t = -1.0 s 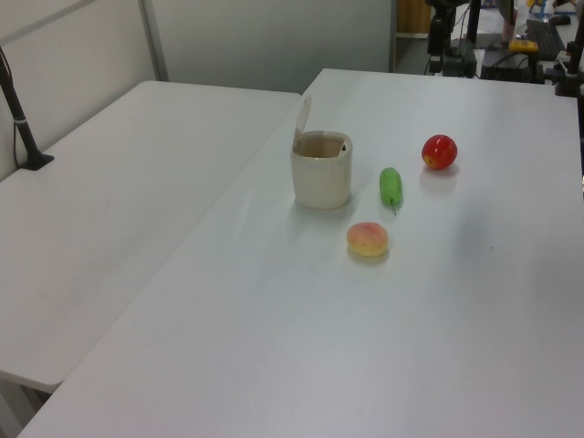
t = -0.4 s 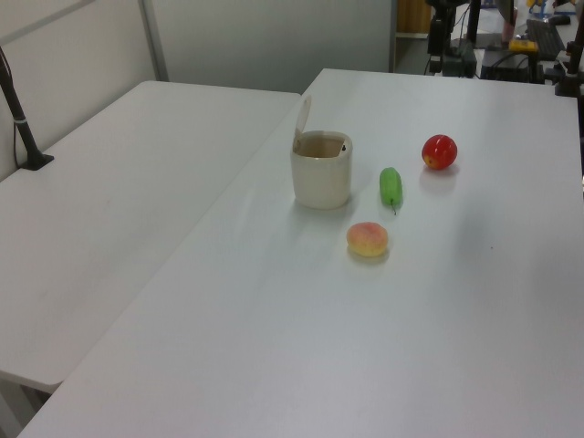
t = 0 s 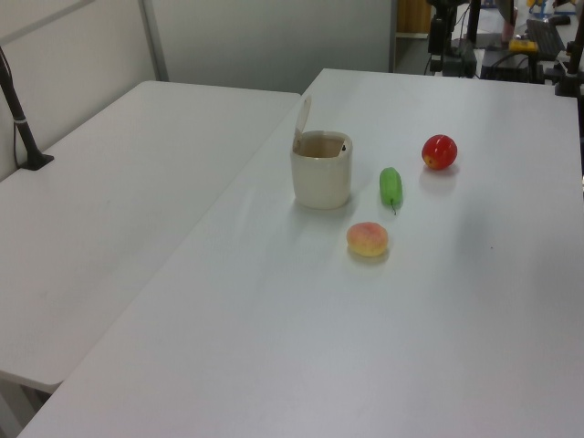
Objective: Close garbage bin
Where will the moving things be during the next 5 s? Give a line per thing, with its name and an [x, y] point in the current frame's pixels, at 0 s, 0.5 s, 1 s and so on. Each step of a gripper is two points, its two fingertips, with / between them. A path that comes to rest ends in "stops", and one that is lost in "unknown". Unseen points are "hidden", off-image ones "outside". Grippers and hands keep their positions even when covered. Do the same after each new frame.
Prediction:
white garbage bin lid: [302, 122] [302, 122] [302, 122] [302, 122] [302, 122] [302, 122] [302, 122] [302, 122] [302, 122] [306, 124] [315, 134]
robot gripper: [436, 71]/[435, 68] [436, 71]/[435, 68] [438, 69]/[437, 66] [439, 69]/[438, 67] [405, 69]/[404, 67] [354, 71]/[353, 69] [313, 77]/[313, 74] [299, 84]/[299, 81] [297, 92]/[297, 90] [303, 106]/[303, 104] [320, 128]/[320, 125]

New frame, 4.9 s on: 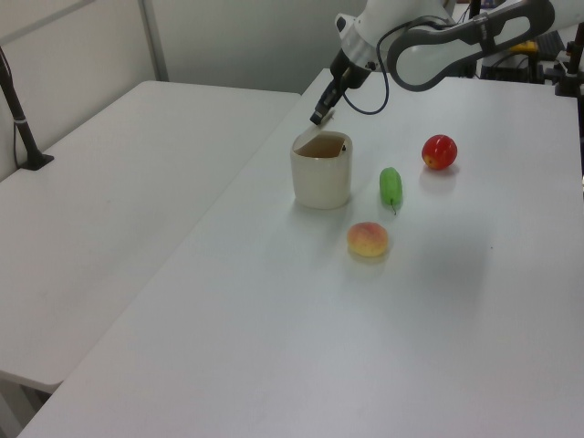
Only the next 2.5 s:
white garbage bin lid: [313, 130] [321, 143] stops
robot gripper: [315, 122]/[315, 120] [334, 141]/[334, 138] [336, 144]/[336, 141] [336, 144]/[336, 141] [341, 128]/[341, 125] [377, 106]/[376, 104]

